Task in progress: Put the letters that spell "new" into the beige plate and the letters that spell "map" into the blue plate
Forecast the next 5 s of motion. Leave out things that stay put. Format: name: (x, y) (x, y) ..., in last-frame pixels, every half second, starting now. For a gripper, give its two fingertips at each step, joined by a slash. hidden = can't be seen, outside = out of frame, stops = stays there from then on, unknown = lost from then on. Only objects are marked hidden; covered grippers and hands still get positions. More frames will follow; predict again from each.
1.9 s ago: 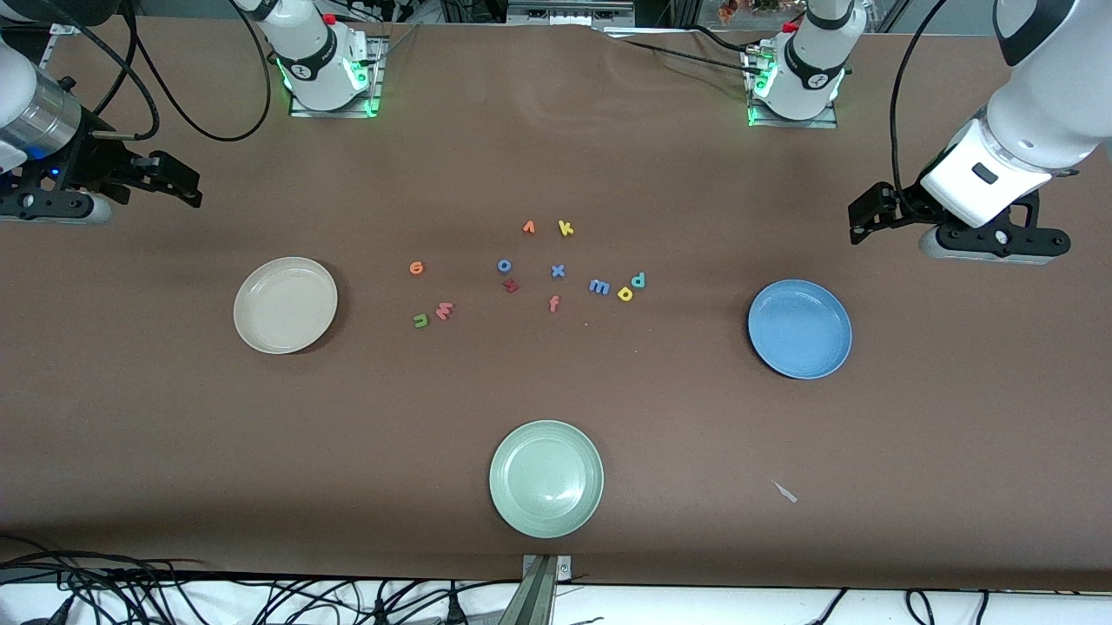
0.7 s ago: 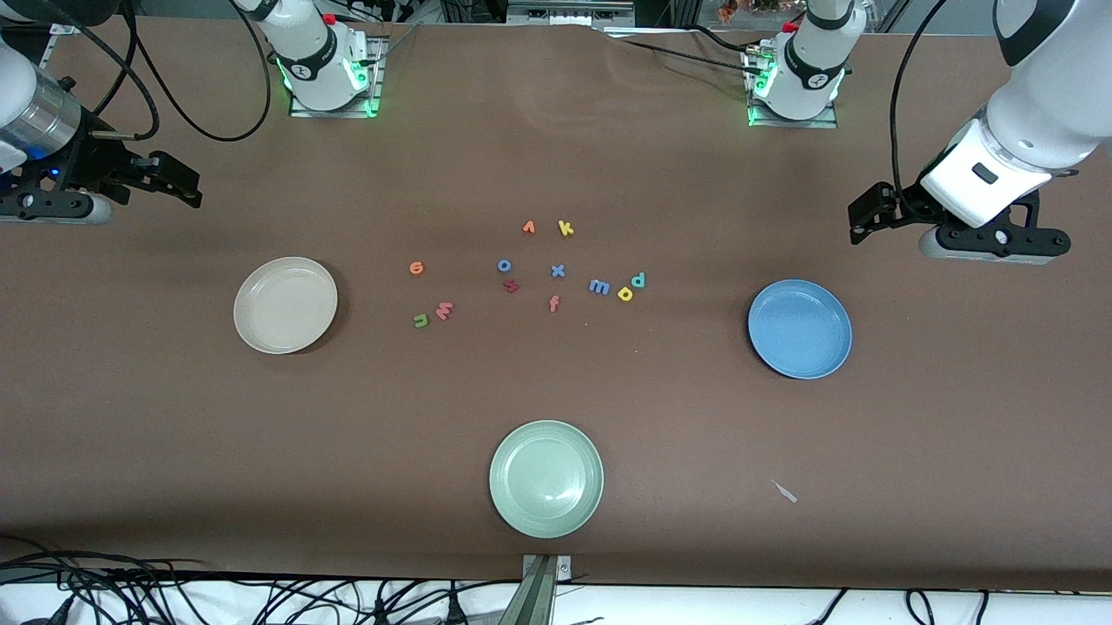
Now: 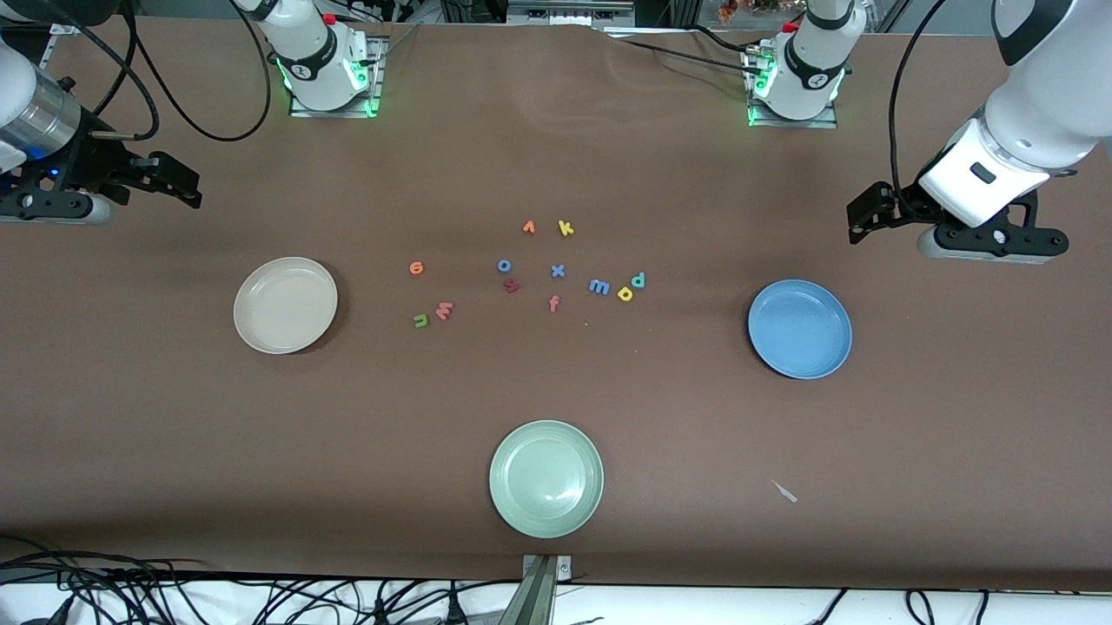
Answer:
robot's left gripper: (853, 237)/(920, 242) (829, 240)/(894, 247) (741, 256)/(798, 269) (630, 274)/(677, 287) (610, 274)/(652, 285) (624, 275)/(660, 286) (634, 279)/(647, 283) (672, 281)/(686, 286) (795, 319)/(809, 327) (793, 325)/(807, 334) (786, 326)/(822, 347)
robot's right gripper: (131, 200)/(196, 203) (131, 201)/(196, 204) (159, 223)/(222, 225) (283, 254)/(338, 257) (352, 256)/(400, 261) (383, 260)/(426, 264) (399, 267)/(438, 271) (406, 269)/(434, 271) (410, 270)/(431, 271) stops

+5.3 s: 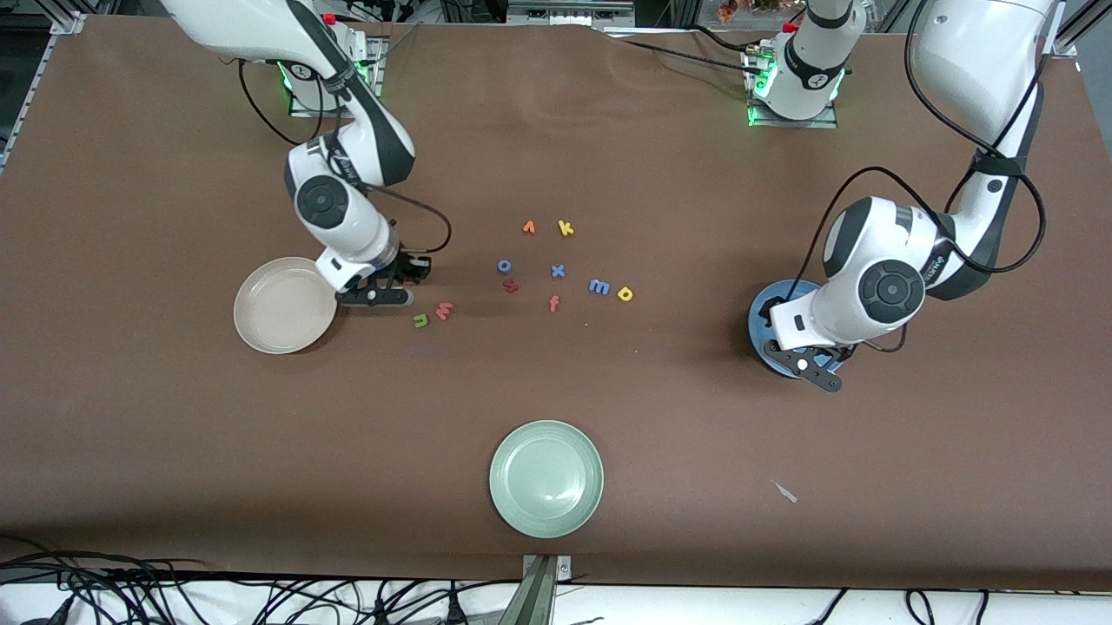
robot's left gripper: (769, 322)/(813, 347) (710, 309)/(757, 323) (637, 300)/(682, 290) (610, 308)/(642, 280) (609, 307)/(638, 277) (614, 301)/(628, 287) (618, 300)/(626, 292) (666, 311)/(676, 303) (755, 332)/(768, 327) (811, 335)/(824, 333) (804, 334)/(830, 332)
robot's right gripper: (400, 281)/(414, 281) (321, 306)/(335, 303) (287, 317)/(317, 310) (336, 318)/(382, 307) (372, 319)/(417, 311) (389, 320)/(432, 313) (395, 319)/(429, 313) (400, 320)/(425, 315) (402, 321)/(425, 317) stops

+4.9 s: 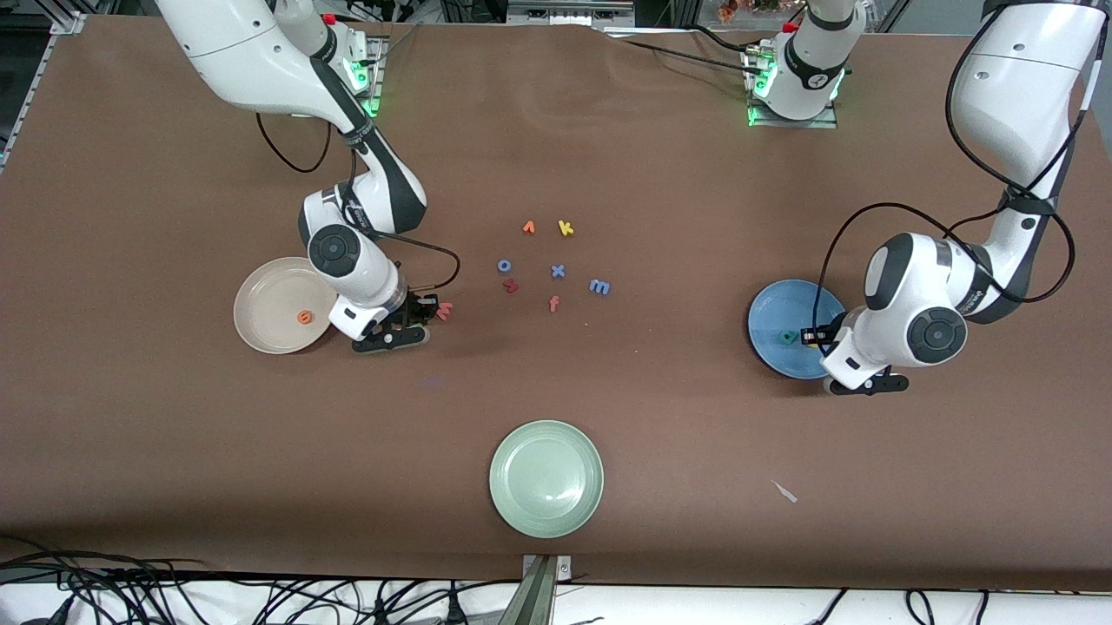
green letter n: (420, 319) (420, 319) (371, 331) hidden hidden hidden (287, 321) stops
robot's left gripper: (808, 333)/(828, 332) (753, 322)/(801, 325) (654, 286)/(701, 294) (588, 272)/(631, 284) (580, 275)/(616, 288) (583, 279)/(613, 289) (594, 290)/(612, 295) (663, 314)/(683, 321) (771, 333)/(790, 342) (776, 316)/(803, 329) (755, 319)/(798, 343)
robot's right gripper: (408, 323)/(424, 321) (413, 323)/(425, 321) (364, 331)/(377, 327) (291, 319)/(304, 316) (281, 312)/(324, 315) (349, 300)/(389, 320) (414, 292)/(451, 314) (421, 297)/(453, 317) (430, 300)/(452, 314) (438, 307)/(449, 313) (426, 309)/(438, 315)

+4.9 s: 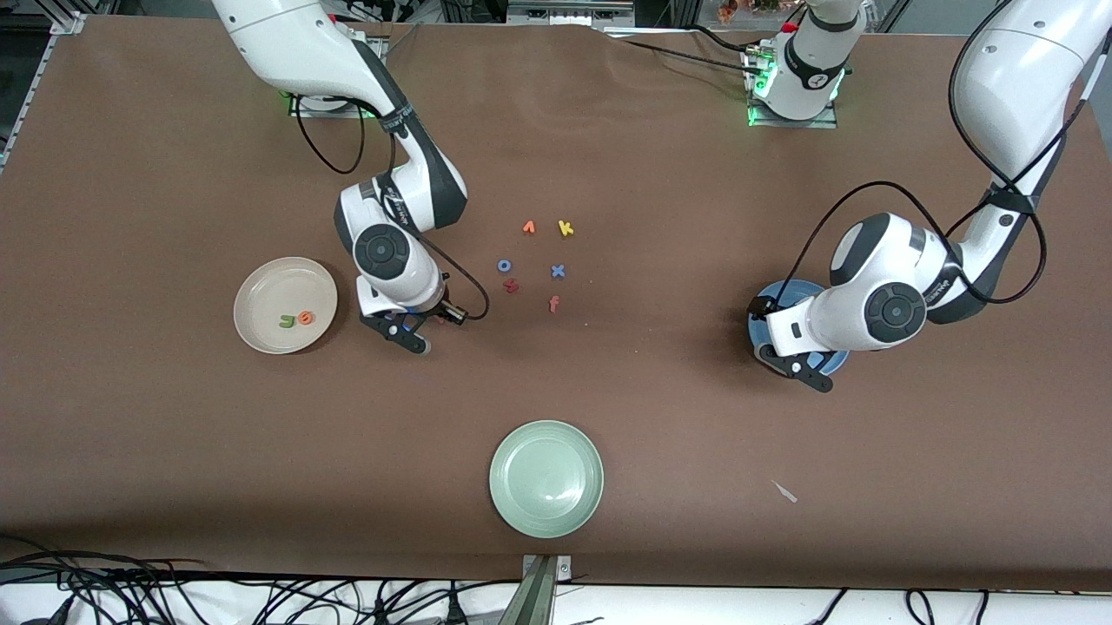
robot's left gripper: (756, 315)/(798, 339) (759, 328)/(806, 355) (791, 307)/(849, 336) (876, 292)/(944, 308) (878, 267)/(946, 279) (884, 241)/(948, 251) (875, 237)/(940, 249) (870, 235)/(936, 249) (887, 218)/(956, 233) (902, 222)/(975, 235) (907, 218)/(980, 230)
robot's right gripper: (436, 309)/(447, 315) (356, 312)/(370, 315) (287, 308)/(301, 311) (266, 308)/(310, 316) (265, 292)/(319, 298) (266, 281)/(323, 284) (236, 264)/(294, 263) (163, 227)/(224, 228) (124, 221)/(191, 223) (129, 224)/(196, 225) (136, 226)/(202, 227)

